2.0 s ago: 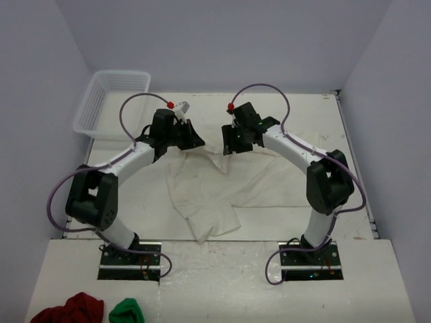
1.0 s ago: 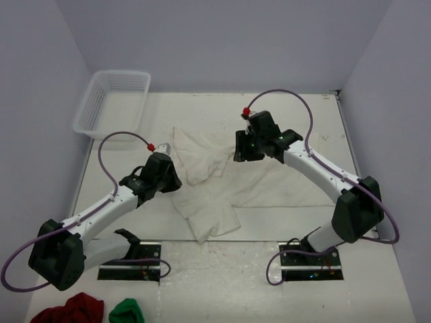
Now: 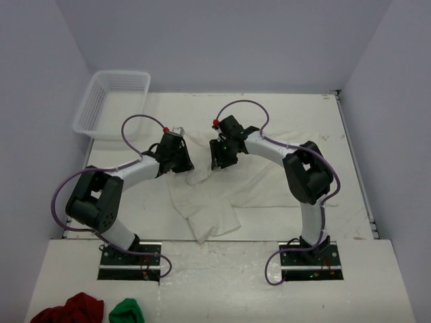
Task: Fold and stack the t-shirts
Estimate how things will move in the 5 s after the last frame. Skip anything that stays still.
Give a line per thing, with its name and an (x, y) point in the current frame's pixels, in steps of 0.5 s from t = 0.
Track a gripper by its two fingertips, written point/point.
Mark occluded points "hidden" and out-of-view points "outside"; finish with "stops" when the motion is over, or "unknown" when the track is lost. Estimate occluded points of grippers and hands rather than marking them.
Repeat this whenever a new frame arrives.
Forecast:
robot's left gripper: (192, 167)/(193, 167) (193, 170)/(194, 170) (194, 171)/(195, 171) (194, 171)/(196, 171) (194, 171)/(196, 170) (188, 173)/(189, 173) (191, 140)/(191, 140) (190, 133)/(190, 133) (187, 129)/(187, 129) (186, 135)/(186, 135) (183, 133)/(183, 133)
robot's right gripper: (212, 169)/(221, 168) (215, 173)/(223, 172) (218, 173)/(218, 173) (224, 173)/(224, 173) (228, 172)/(228, 172) (224, 178)/(235, 176) (236, 149)/(236, 149) (249, 132)/(249, 132) (269, 137)/(273, 138) (279, 145)/(279, 145) (290, 146)/(300, 150)

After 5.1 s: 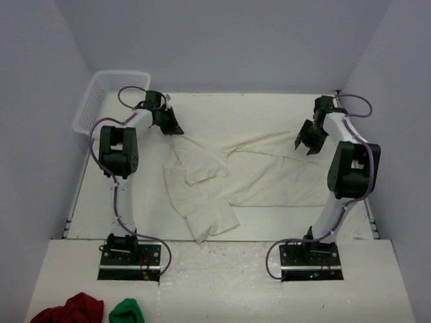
robot's right gripper: (296, 149)/(306, 154) (305, 154)/(313, 159) (308, 155)/(313, 159) (308, 154)/(313, 158) (308, 155)/(313, 159) (309, 154)/(311, 156) (297, 153)/(306, 160) (293, 148)/(299, 155) (302, 152)/(309, 158) (303, 156)/(311, 162) (307, 157)/(307, 157)

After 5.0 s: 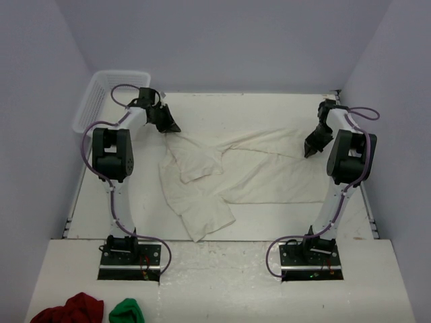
robot's left gripper: (181, 131)/(181, 131) (181, 137)/(181, 137) (181, 135)/(181, 135) (181, 135)/(181, 135) (182, 136)/(182, 136) (183, 136)/(183, 136) (179, 141)/(179, 141) (179, 142)/(179, 142) (178, 141)/(178, 141) (176, 141)/(176, 141) (171, 140)/(171, 139)
robot's right gripper: (307, 157)/(307, 157) (296, 152)/(300, 158) (296, 152)/(300, 158) (301, 154)/(304, 160) (302, 156)/(304, 158) (304, 158)/(304, 158) (314, 157)/(314, 157) (315, 157)/(315, 157) (320, 156)/(320, 156) (321, 160)/(322, 161) (311, 138)/(327, 149)

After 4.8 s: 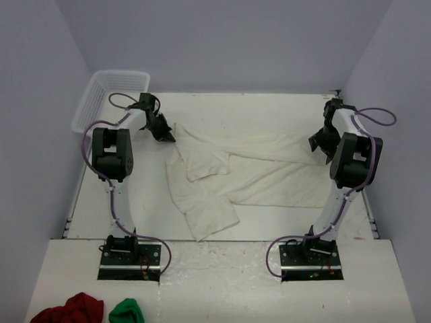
white t-shirt: (240, 176) (240, 176) (240, 176) (234, 174) (226, 171) (219, 169) (213, 167) stops
robot's left gripper: (175, 141)/(175, 141) (182, 129)/(182, 129) (198, 145)/(198, 145) (190, 144)/(190, 144) (179, 143)/(179, 143) (164, 141)/(169, 139) (175, 144)/(184, 142) (155, 203)/(164, 201) (163, 226)/(172, 223) (167, 230)/(175, 228) (171, 233)/(177, 232)
robot's right gripper: (315, 152)/(327, 164) (305, 127)/(305, 127) (290, 128)/(290, 128) (291, 129)/(291, 129) (285, 140)/(285, 140) (284, 157)/(287, 158) (279, 160)/(299, 168) (278, 162)/(295, 172) stops

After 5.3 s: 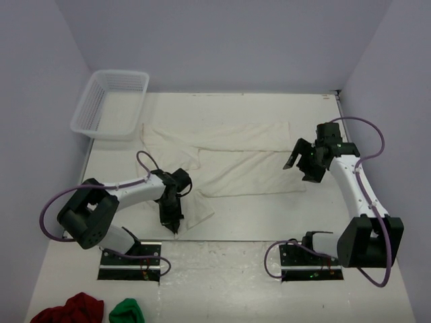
white t-shirt: (212, 167) (213, 166) (213, 165) (214, 164) (214, 164) (214, 163) (215, 162) (215, 161) (215, 156) (216, 152) (216, 151)
robot's left gripper: (176, 232)/(176, 232) (181, 222)/(181, 222) (182, 215)/(182, 215) (183, 211)/(183, 211) (184, 205)/(184, 205) (183, 204)/(183, 204) (181, 201)/(181, 201) (174, 187)/(174, 187) (175, 166)/(175, 166) (165, 148)/(165, 148) (172, 141)/(172, 141)
robot's right gripper: (285, 168)/(302, 178) (290, 178)/(306, 189) (294, 178)/(307, 188) (297, 183)/(304, 194) (298, 183)/(305, 193) (301, 185)/(303, 188) (302, 187)/(302, 187) (303, 183)/(303, 183) (308, 160)/(308, 160) (306, 149)/(306, 149) (299, 146)/(299, 146)

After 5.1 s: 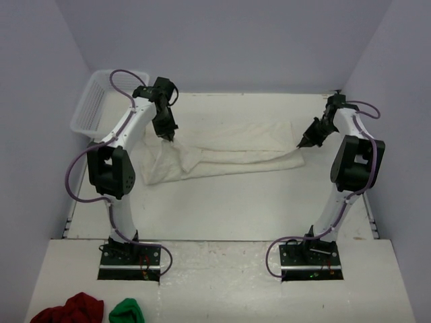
robot's left gripper: (172, 140)/(172, 140) (172, 136)/(172, 136) (170, 132)/(171, 132) (164, 131)/(176, 128) (179, 147)/(184, 146) (187, 165)/(195, 162) (188, 160)/(196, 157) (182, 157)/(190, 155) (181, 169)/(188, 168) (180, 168)/(188, 168) (191, 147)/(198, 147)
robot's right gripper: (299, 147)/(299, 147) (301, 141)/(301, 141) (296, 139)/(303, 145) (288, 132)/(303, 143) (263, 135)/(281, 143) (268, 133)/(285, 141) (269, 135)/(287, 143) (269, 137)/(287, 146) (269, 142)/(287, 150) stops

